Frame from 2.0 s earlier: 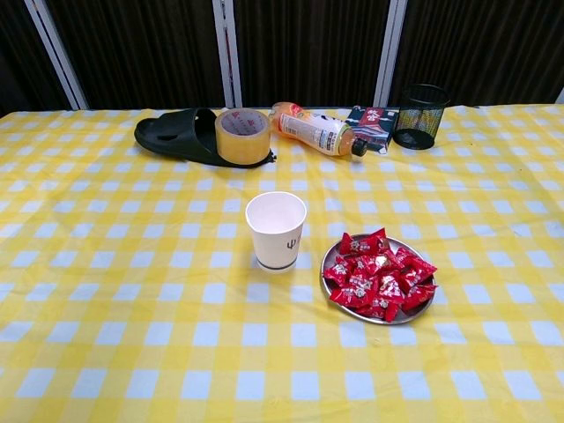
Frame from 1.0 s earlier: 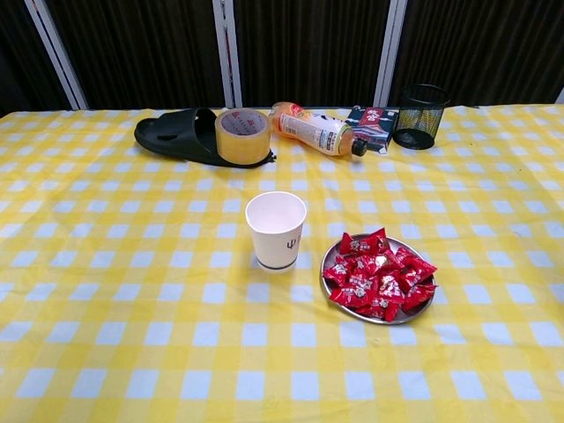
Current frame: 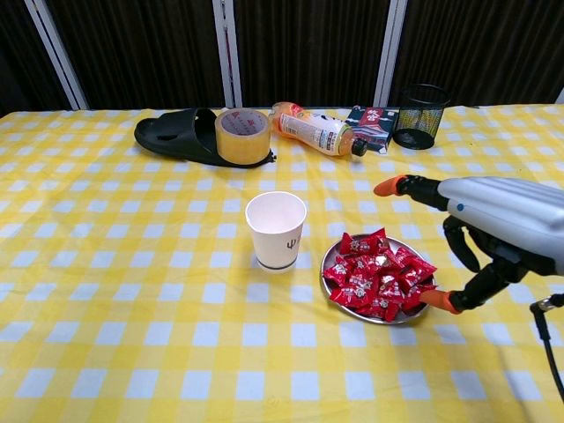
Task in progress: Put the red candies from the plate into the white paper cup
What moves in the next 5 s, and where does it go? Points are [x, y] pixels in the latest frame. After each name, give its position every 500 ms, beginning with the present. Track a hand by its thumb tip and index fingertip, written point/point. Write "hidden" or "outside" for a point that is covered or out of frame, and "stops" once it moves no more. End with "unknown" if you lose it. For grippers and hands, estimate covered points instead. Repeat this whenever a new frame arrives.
red wrapped candy: [351, 296] [351, 296] [351, 296] [351, 295] [351, 291] [348, 287] [343, 258] [340, 212] [277, 170] [269, 182] [270, 186]
red wrapped candy: [374, 264] [374, 264] [373, 264] [372, 265] [373, 268] [371, 271] [368, 274] stops
red wrapped candy: [389, 289] [389, 289] [389, 288] [391, 288] [396, 291] [400, 296] stops
robot hand: [420, 297]/[375, 191] [384, 313]/[344, 218] [376, 318]/[339, 238] [369, 314]/[341, 258] [360, 302]/[347, 274] [352, 294]/[344, 278] [345, 265]/[338, 251] [342, 220]/[335, 205] [279, 178]/[272, 163] [269, 189]/[265, 175] [271, 193]/[267, 180]

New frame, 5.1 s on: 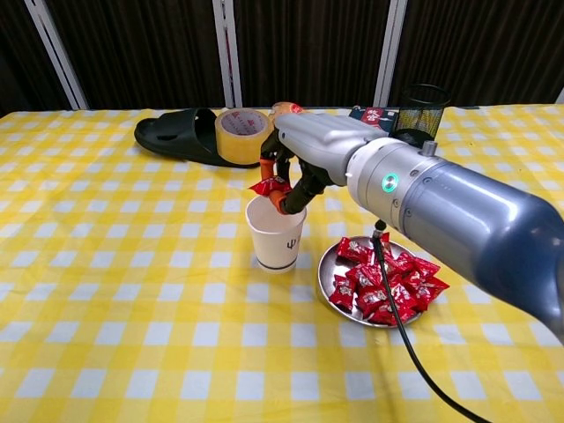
red wrapped candy: [271, 187] [277, 199] [283, 228] [285, 236] stops
robot hand: [271, 194]/[267, 181] [280, 189]/[269, 174] [291, 189]/[274, 163] [361, 248]/[331, 200] [390, 303]/[354, 233] [387, 318]/[347, 235] [384, 325]/[348, 244] [377, 322]/[349, 259] [370, 311]/[354, 282] [370, 307]/[347, 268] [379, 302]/[360, 268]

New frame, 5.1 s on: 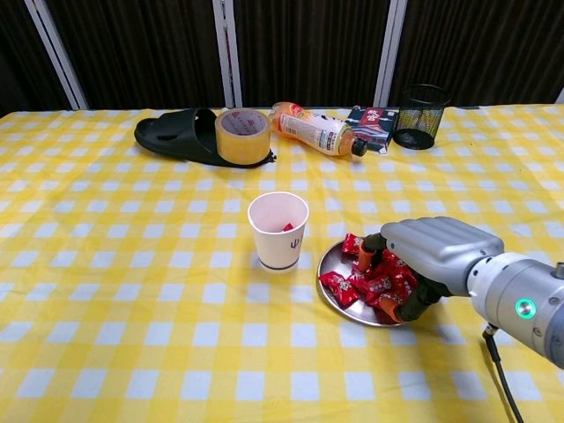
red wrapped candy: [372, 284] [378, 289] [374, 276] [372, 239] [326, 179] [282, 179] [274, 209] [281, 238] stops
red wrapped candy: [403, 286] [405, 294] [410, 307] stops
robot hand: [381, 301]/[363, 270] [379, 301]/[372, 282] [372, 288]/[367, 271] [365, 251]/[362, 234] [321, 191]/[320, 173] [278, 191]/[276, 174] [264, 196]/[262, 185] [268, 191]/[260, 179] [311, 216]/[290, 182] [380, 272]/[348, 220] [401, 308]/[364, 244]

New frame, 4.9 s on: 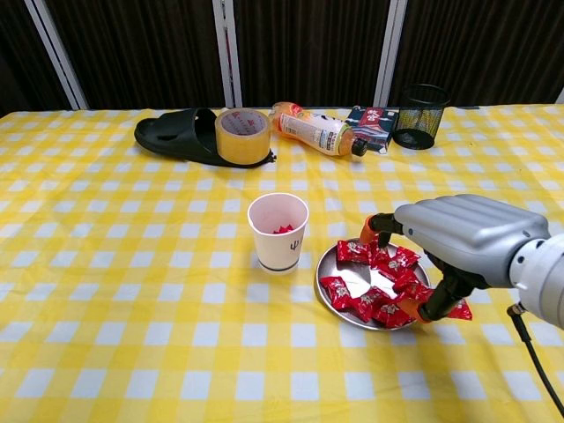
red wrapped candy: [412, 308] [412, 308] [412, 308] [412, 308] [413, 308] [415, 311] [413, 306] [410, 292] [391, 249] [330, 179] [291, 189]
red wrapped candy: [416, 289] [416, 289] [416, 289] [416, 289] [418, 290] [426, 292] [430, 300] [431, 314] [430, 323] stops
robot hand: [398, 302]/[364, 244] [410, 324]/[364, 242] [406, 331]/[370, 271] [403, 334]/[369, 279] [405, 332]/[381, 292] [409, 328]/[398, 299] [404, 315]/[399, 299] [399, 299]/[395, 285] [381, 259]/[378, 243] [324, 188]/[322, 173] [286, 197]/[284, 183]

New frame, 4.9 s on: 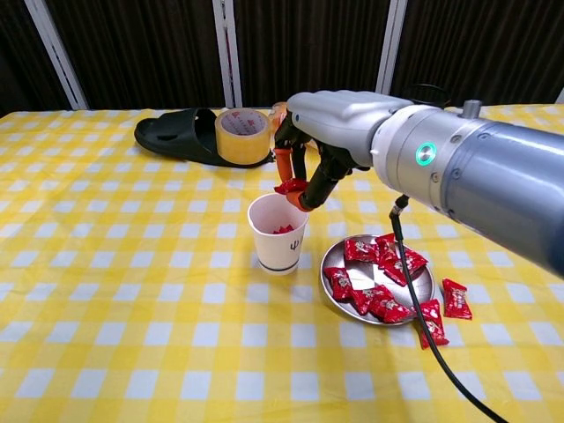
red wrapped candy: [293, 187] [280, 199] [279, 226] stops
red wrapped candy: [430, 323] [430, 323] [430, 323] [430, 323] [430, 323] [430, 323] [429, 323] [431, 326] [430, 334] [429, 328] [430, 300]
robot hand: [288, 195]/[286, 181] [275, 207]/[274, 194] [273, 204]/[264, 189] [317, 215]/[297, 176] [404, 263]/[374, 210] [442, 322]/[410, 261] [442, 344]/[420, 297] [442, 344]/[426, 304] [437, 348]/[426, 315] [437, 334]/[425, 313] [440, 304]/[427, 288]

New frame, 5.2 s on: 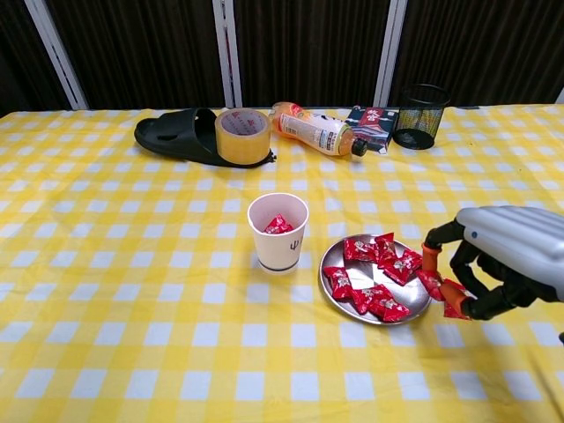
red wrapped candy: [432, 284] [367, 195] [306, 194] [277, 208] [280, 219] stops
robot hand: [441, 287]/[429, 271] [377, 196]/[366, 181] [313, 195]/[307, 182] [284, 206]/[277, 193] [295, 211]/[281, 185] [354, 236]/[335, 199] [428, 294]/[404, 254] [454, 309]/[427, 265] [459, 316]/[436, 269] [455, 319]/[437, 281] [454, 323]/[441, 292]

